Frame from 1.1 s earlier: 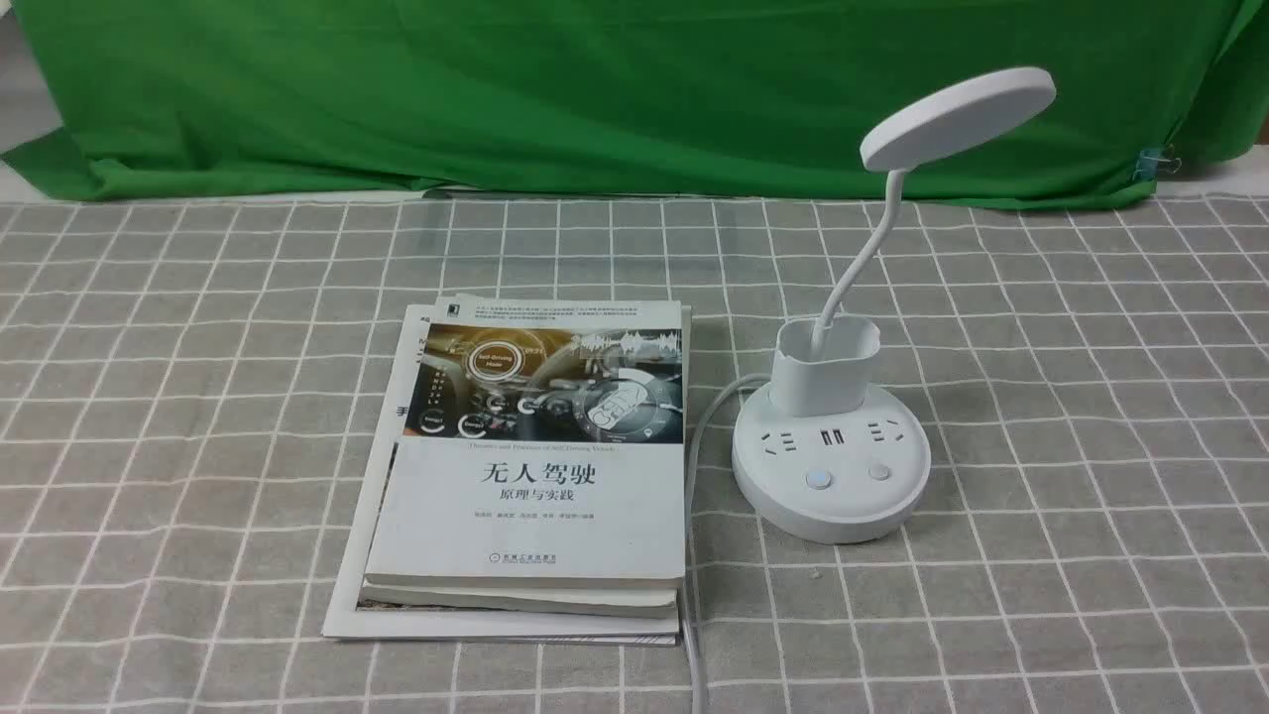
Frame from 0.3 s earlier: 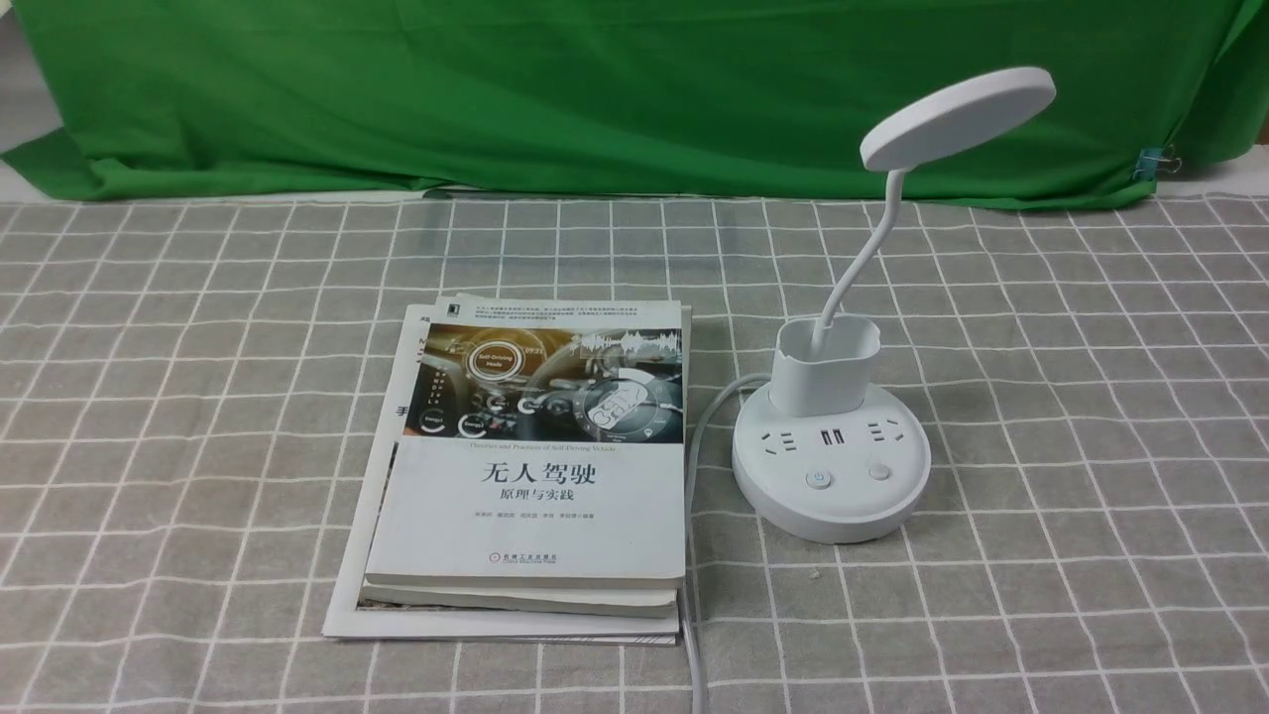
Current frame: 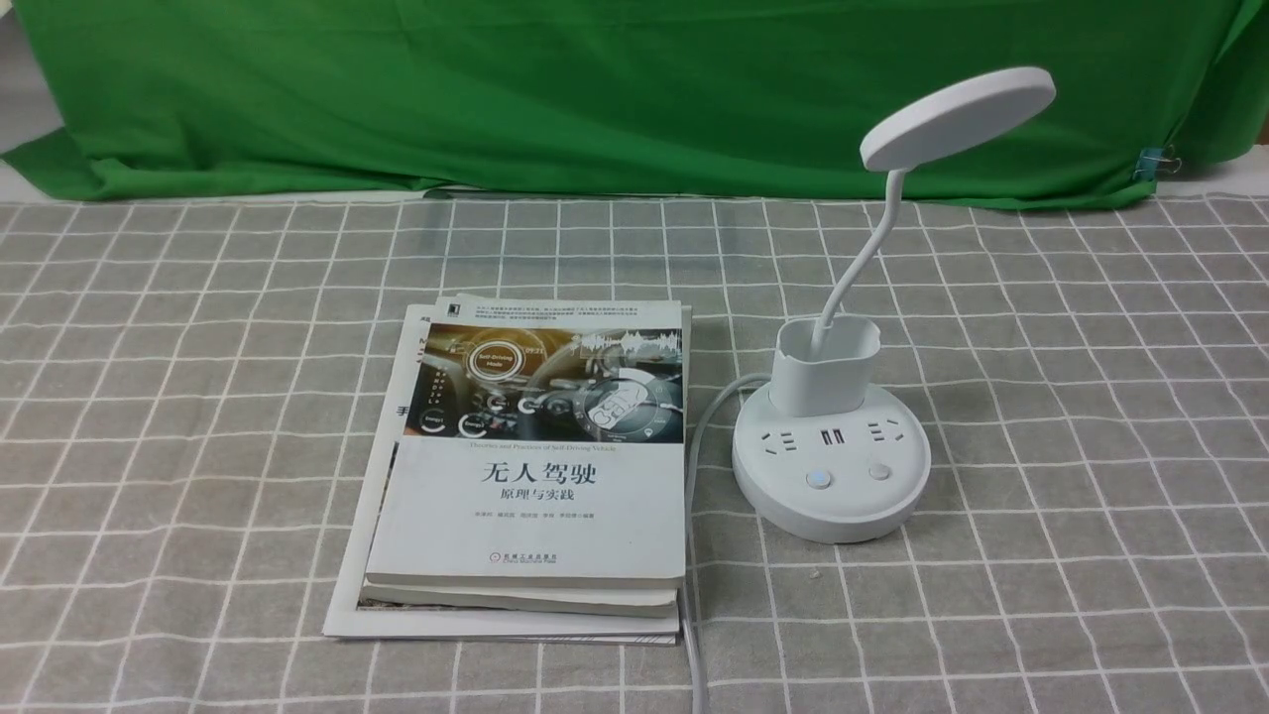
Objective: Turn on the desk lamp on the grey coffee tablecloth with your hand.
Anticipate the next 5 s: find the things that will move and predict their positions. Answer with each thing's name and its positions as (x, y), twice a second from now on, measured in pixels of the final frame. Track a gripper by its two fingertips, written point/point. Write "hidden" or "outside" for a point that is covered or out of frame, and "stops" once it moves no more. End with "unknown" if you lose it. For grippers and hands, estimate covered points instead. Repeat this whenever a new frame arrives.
robot's right gripper: outside outside outside (1164, 464)/(1169, 463) (914, 455)/(917, 453) (890, 452)/(894, 450) (875, 464)/(879, 463) (912, 436)/(916, 435) (1070, 527)/(1075, 525) (1181, 519)/(1193, 514) outside

